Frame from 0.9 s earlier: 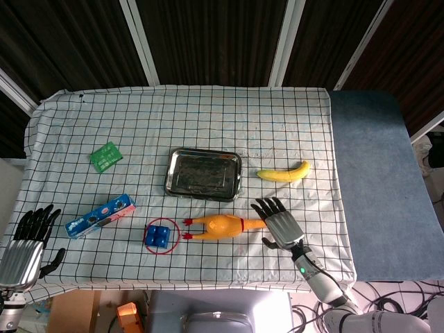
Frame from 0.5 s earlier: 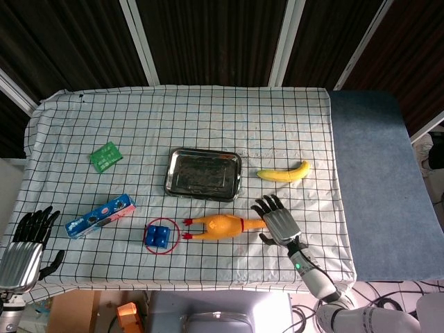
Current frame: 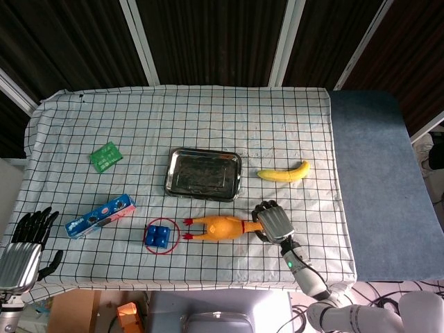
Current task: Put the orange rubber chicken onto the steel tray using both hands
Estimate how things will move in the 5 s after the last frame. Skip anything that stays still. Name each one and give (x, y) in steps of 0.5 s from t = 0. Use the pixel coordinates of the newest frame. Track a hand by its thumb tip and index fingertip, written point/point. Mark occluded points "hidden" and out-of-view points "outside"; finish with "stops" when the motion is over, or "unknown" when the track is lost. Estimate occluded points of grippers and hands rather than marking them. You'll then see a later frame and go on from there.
orange rubber chicken: (230, 228) (222, 221) (209, 226) (182, 224) (169, 224) (168, 228) (172, 224) (178, 233) (181, 231) (176, 211) (169, 212)
left robot hand: (60, 250)/(58, 212) (62, 250)/(60, 212) (86, 254)/(85, 214) (119, 252)/(121, 208) (138, 248)/(140, 202) (145, 246)/(152, 219) (144, 240)/(148, 214) (150, 255)/(154, 202) (146, 257)/(153, 205) (141, 241)/(139, 191) (147, 234)/(144, 185)
right robot hand: (256, 231)/(254, 219) (246, 231)/(245, 221) (237, 232)/(234, 222) (211, 230)/(209, 219) (199, 228)/(196, 217) (198, 226)/(196, 216) (201, 224)/(198, 214) (203, 223)/(202, 212) (210, 221)/(207, 211) (207, 216)/(206, 205) (199, 216)/(199, 205)

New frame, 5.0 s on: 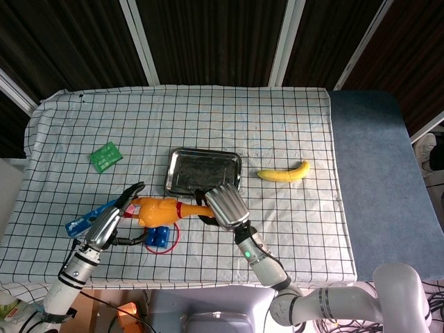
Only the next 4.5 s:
orange rubber chicken: (169, 212) (171, 213) (172, 214) (191, 208) (203, 184) (207, 173) (211, 168) (220, 163) stops
left robot hand: (147, 234)/(144, 185) (152, 231)/(155, 203) (152, 232)/(155, 204) (127, 216)/(114, 169) (90, 216)/(71, 169) (72, 214)/(50, 169) (70, 213)/(48, 169) (68, 214)/(47, 171) (54, 230)/(39, 189) (44, 250)/(35, 211)
right robot hand: (199, 216)/(199, 205) (201, 215)/(201, 204) (203, 215)/(203, 204) (221, 214)/(222, 203) (231, 192)/(229, 180) (231, 184)/(224, 164) (231, 184)/(221, 153) (235, 184)/(226, 146) (277, 200)/(274, 158) (341, 223)/(347, 179)

